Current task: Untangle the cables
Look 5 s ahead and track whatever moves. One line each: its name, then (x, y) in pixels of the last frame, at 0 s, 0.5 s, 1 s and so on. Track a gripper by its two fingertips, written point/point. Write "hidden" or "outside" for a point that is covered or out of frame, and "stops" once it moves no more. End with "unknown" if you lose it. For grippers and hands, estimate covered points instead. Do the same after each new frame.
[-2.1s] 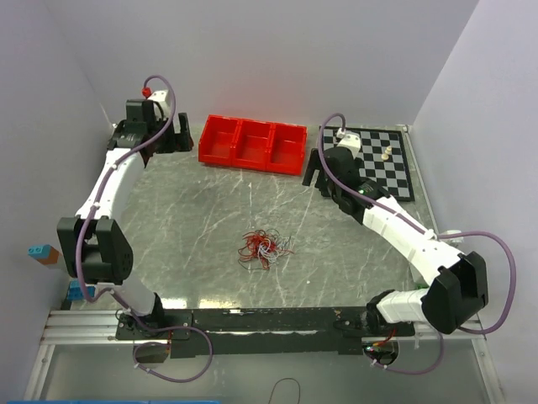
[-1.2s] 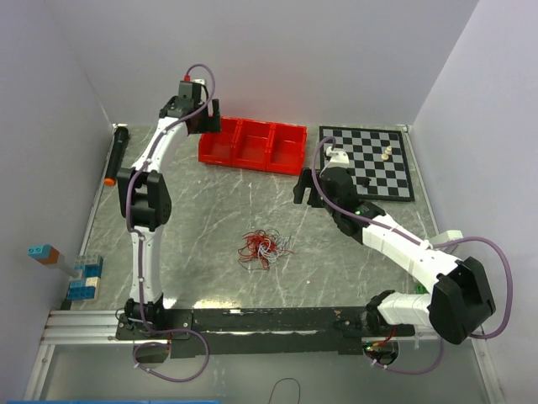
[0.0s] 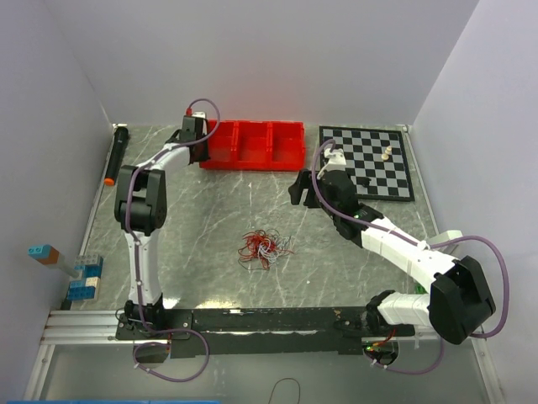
red three-compartment bin: (252, 146) (253, 174) (256, 198) (261, 204) stops
thick red cable: (259, 248) (259, 248) (259, 248) (259, 248) (259, 248) (258, 249) (263, 262) (270, 271) stops
thin red cable: (256, 247) (256, 247) (256, 247) (256, 247) (256, 247) (256, 248) (261, 261) (268, 269) stops
knotted red cable: (264, 252) (264, 252) (264, 252) (264, 252) (264, 252) (263, 253) (267, 265) (273, 274) stops
white cable: (271, 249) (271, 249) (271, 249) (271, 249) (270, 249) (268, 251) (271, 271) (279, 283) (282, 283) stops
thin black cable: (263, 247) (263, 247) (263, 247) (263, 247) (263, 247) (262, 249) (261, 267) (266, 277) (267, 277) stops
robot's left gripper: (202, 159)/(204, 159) (194, 189)/(195, 189) (201, 210)/(203, 210) (200, 221)/(214, 225) (187, 184)/(211, 196) (203, 208)/(220, 225) (210, 213)/(225, 232) (234, 224)/(244, 247) (254, 251)/(257, 271) (258, 258)/(260, 267) (257, 265)/(257, 265)
robot's right gripper: (290, 189)/(312, 189) (290, 193)/(311, 194) (290, 213)/(311, 214) (296, 209)/(315, 210) (276, 225)/(295, 222) (273, 251)/(280, 250) (286, 287)/(292, 285) (290, 269)/(301, 266) (298, 275)/(308, 274) (293, 271)/(300, 271) (298, 270)/(298, 270)

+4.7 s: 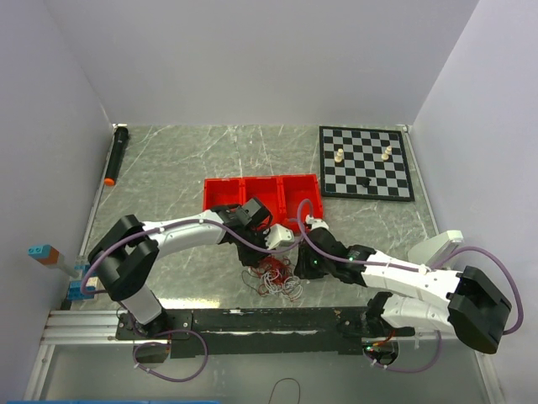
thick red cable: (271, 268) (273, 267) (275, 266) (277, 267) (277, 261) (270, 253) (241, 243) (177, 218) (139, 183) (118, 176) (108, 193)
thin red cable: (270, 268) (270, 266) (273, 266) (275, 266) (275, 260) (268, 252) (239, 242) (175, 216) (132, 181) (101, 170) (88, 182)
knotted red cable: (274, 274) (278, 272) (282, 272) (283, 272) (283, 269) (287, 265) (306, 262) (313, 260) (308, 261) (301, 265) (298, 269)
white cable: (282, 284) (287, 280) (291, 280) (293, 281) (292, 277) (294, 272) (310, 272) (315, 274) (308, 276) (305, 280) (304, 283)
thin black cable: (267, 276) (272, 274) (276, 274) (277, 274) (278, 271) (285, 265) (292, 260) (283, 254) (273, 247) (263, 249) (253, 256)
robot's left gripper: (257, 266)/(258, 267) (256, 260)/(256, 260) (249, 249)/(253, 265) (258, 261)/(261, 277) (265, 269)/(265, 269) (240, 248)/(240, 248) (193, 243)/(193, 243) (123, 172)/(123, 172) (65, 117)/(65, 117) (3, 66)/(3, 66) outside
robot's right gripper: (295, 272)/(300, 271) (301, 267)/(301, 267) (308, 266)/(308, 266) (310, 272)/(310, 272) (309, 271)/(309, 271) (316, 257)/(316, 257) (337, 250)/(337, 250) (343, 265)/(343, 265) (333, 269)/(333, 269) (328, 281)/(328, 281) (328, 281)/(328, 281)

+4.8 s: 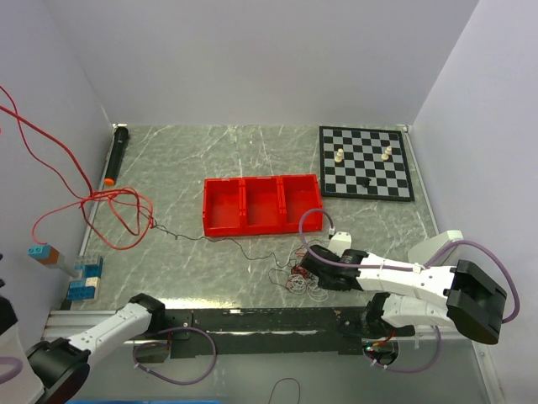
thick red cable: (91, 192) (148, 196) (185, 203) (187, 213) (187, 215) (196, 207) (206, 199) (195, 182) (164, 161) (140, 156) (124, 155)
thin red cable: (69, 180) (133, 186) (172, 193) (172, 203) (171, 203) (179, 194) (186, 185) (173, 162) (135, 126) (98, 117) (79, 118)
thin black cable: (250, 253) (260, 262) (267, 267) (271, 269) (272, 271) (279, 273) (287, 275) (295, 277) (303, 279) stops
robot's left gripper: outside (90, 95)/(90, 95) (168, 142)/(168, 142) (167, 145)/(167, 145) (166, 145)/(166, 145) (159, 145)/(159, 145) (145, 121)/(145, 121) (140, 83)/(140, 83) (33, 38)/(33, 38) outside outside
robot's right gripper: (328, 281)/(328, 281) (300, 251)/(316, 252) (256, 232)/(273, 220) (222, 262)/(228, 238) (208, 270)/(213, 248) (225, 262)/(225, 262) (269, 274)/(269, 274) (284, 275)/(284, 275) (292, 283)/(292, 283) stops

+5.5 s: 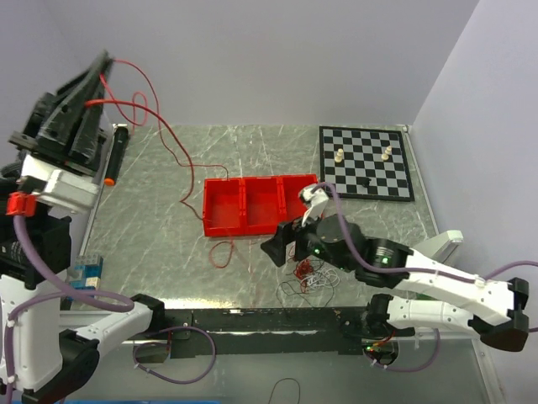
thick red cable: (187, 181) (199, 217) (196, 231) (211, 234) (226, 226) (251, 199) (236, 162) (221, 125) (215, 134) (218, 175) (221, 199)
thin red cable: (157, 130) (178, 174) (182, 191) (190, 195) (195, 210) (205, 232) (192, 224) (179, 222) (181, 232) (178, 223) (168, 219)
robot's left gripper: (116, 53)/(116, 53) (173, 126)/(173, 126) (180, 148)/(180, 148) (181, 149)/(181, 149) (186, 169)/(186, 169) (191, 189)/(191, 189) (174, 149)/(174, 149) (154, 175)/(154, 175) (160, 185)/(160, 185) (146, 172)/(146, 172) (126, 160)/(126, 160)
robot's right gripper: (262, 244)/(287, 231) (268, 219)/(292, 197) (222, 217)/(240, 185) (199, 214)/(210, 190) (243, 186)/(243, 186) (258, 170)/(258, 170) (239, 111)/(239, 111) (227, 80)/(227, 80) (214, 90)/(214, 90) (226, 148)/(226, 148) (222, 184)/(222, 184)

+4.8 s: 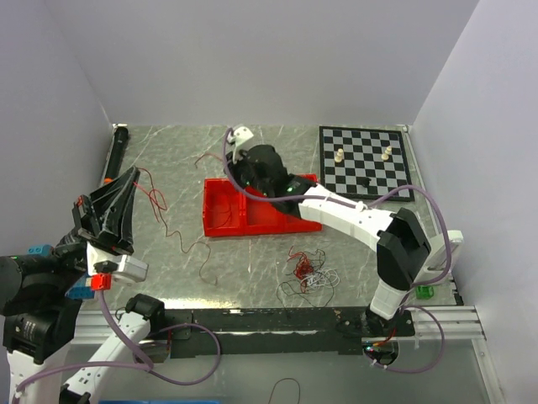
thick red cable: (220, 194) (221, 206) (223, 211) (227, 210) stops
thin red cable: (172, 221) (162, 215) (159, 214) (161, 215) (166, 214) (170, 212) (181, 168) (204, 137) (214, 120) (215, 139) (216, 158)
robot's left gripper: (140, 168)/(140, 168) (118, 154)/(118, 154) (126, 154)/(126, 154) (128, 155)/(128, 155) (130, 155)/(130, 155) (139, 152)/(139, 152) (168, 85)/(168, 85) (200, 72)/(200, 72) (199, 38)/(199, 38) (198, 58)/(198, 58) (200, 100)/(200, 100)
robot's right gripper: (226, 169)/(226, 169) (229, 204)/(229, 204) (241, 203)/(241, 203) (245, 191)/(245, 191) (227, 207)/(234, 205) (220, 201)/(240, 198) (238, 190)/(258, 188) (258, 193)/(276, 194) stops

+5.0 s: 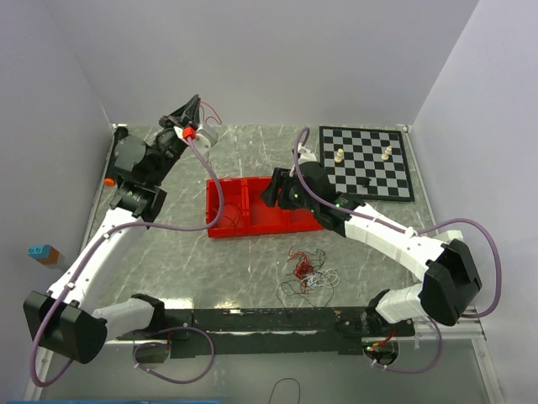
thin red cable: (215, 156) (225, 175) (230, 182) (226, 189) (226, 204) (227, 212) stops
robot's left gripper: (199, 98)/(199, 98) (215, 136)/(215, 136) (229, 150)/(229, 150) (209, 157)/(209, 157) (220, 176)/(220, 176) (217, 179)/(224, 191) (225, 158)/(238, 183) (273, 224)/(272, 250) (304, 234)/(300, 256) (291, 245)/(285, 264) (291, 244)/(285, 264)
robot's right gripper: (261, 195)/(277, 196) (266, 196)/(282, 197) (270, 201)/(285, 202) (271, 199)/(287, 201) (275, 200)/(290, 203) (279, 199)/(295, 202) (296, 211)/(313, 215) (316, 247)/(334, 253) (317, 259)/(333, 266) stops

